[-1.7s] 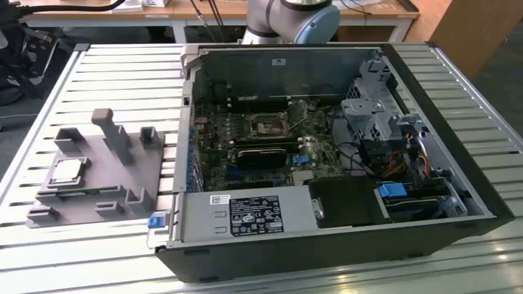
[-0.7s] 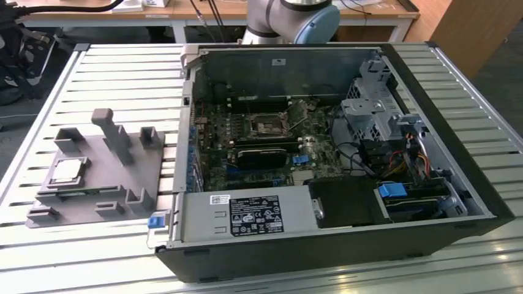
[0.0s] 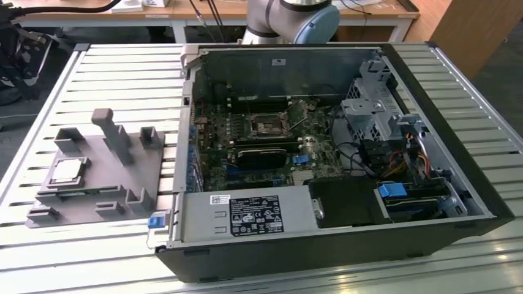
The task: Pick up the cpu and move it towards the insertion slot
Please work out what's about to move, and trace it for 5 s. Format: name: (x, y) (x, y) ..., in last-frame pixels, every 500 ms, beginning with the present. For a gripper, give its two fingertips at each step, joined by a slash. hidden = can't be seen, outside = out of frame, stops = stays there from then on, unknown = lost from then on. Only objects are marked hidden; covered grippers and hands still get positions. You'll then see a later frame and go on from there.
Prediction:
gripper: (33, 95)/(33, 95) (31, 95)/(31, 95) (31, 96)/(30, 96) (31, 97)/(31, 97) (31, 97)/(31, 97) (30, 98)/(30, 98) (26, 99)/(26, 99) (24, 100)/(24, 100) (25, 102)/(25, 102) stops

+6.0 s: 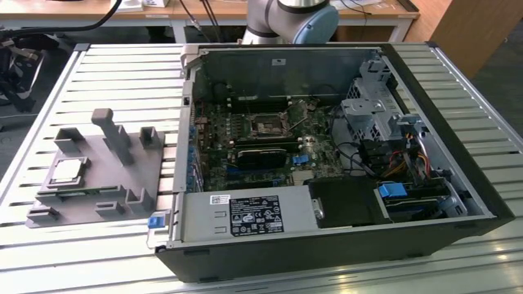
gripper: (27, 107)/(26, 107) (26, 108)/(26, 108) (25, 110)/(25, 110) (24, 111)/(23, 111) (23, 112)/(22, 112) (22, 113)/(22, 113) (22, 114)/(21, 114) (23, 116)/(22, 116) (23, 117)/(23, 117) stops

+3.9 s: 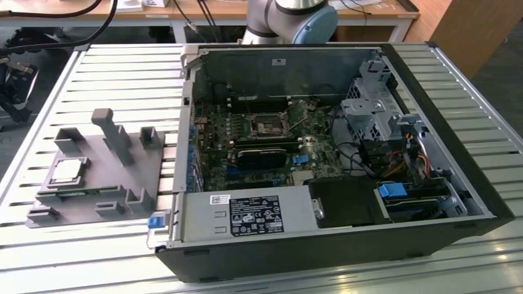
gripper: (23, 117)/(23, 117) (24, 119)/(23, 119) (24, 120)/(24, 120) (25, 123)/(25, 123) (25, 125)/(25, 125) (26, 125)/(26, 125) (27, 126)/(26, 126) (28, 127)/(27, 127) stops

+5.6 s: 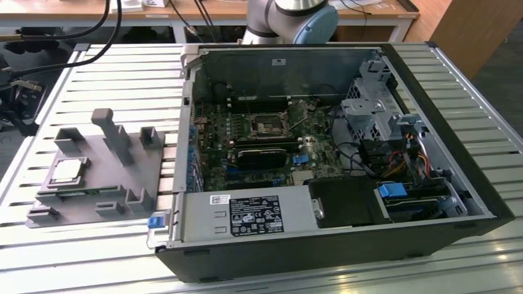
gripper: (31, 131)/(31, 131) (32, 132)/(32, 132) (36, 134)/(32, 134) (40, 135)/(30, 136) (45, 136)/(26, 138) (48, 138)/(23, 139) (52, 138)/(20, 140) (53, 140)/(20, 142) (54, 141)/(21, 143) stops

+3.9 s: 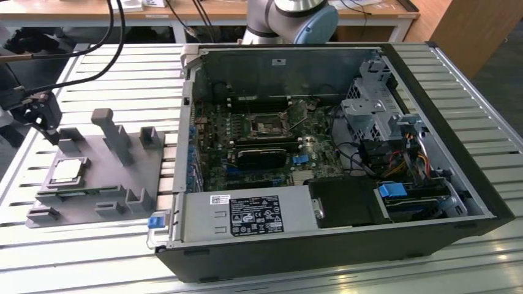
gripper: (54, 141)/(21, 143) (55, 142)/(22, 144) (56, 143)/(23, 145) (57, 144)/(24, 147) (58, 146)/(25, 148) (59, 147)/(26, 149) (60, 148)/(27, 151) (60, 150)/(28, 152) stops

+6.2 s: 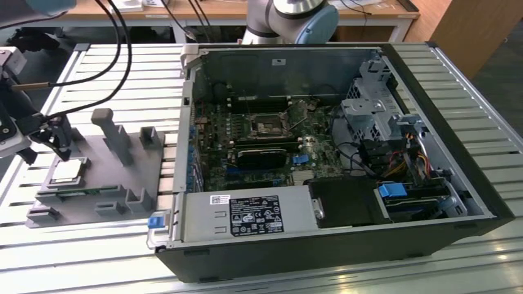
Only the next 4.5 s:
gripper: (65, 157)/(34, 159) (68, 158)/(37, 160) (69, 159)/(38, 161) (70, 160)/(39, 162) (71, 161)/(40, 163) (71, 162)/(41, 164) (72, 163)/(42, 165) (73, 164)/(43, 166) (74, 165)/(44, 168) (75, 167)/(46, 169)

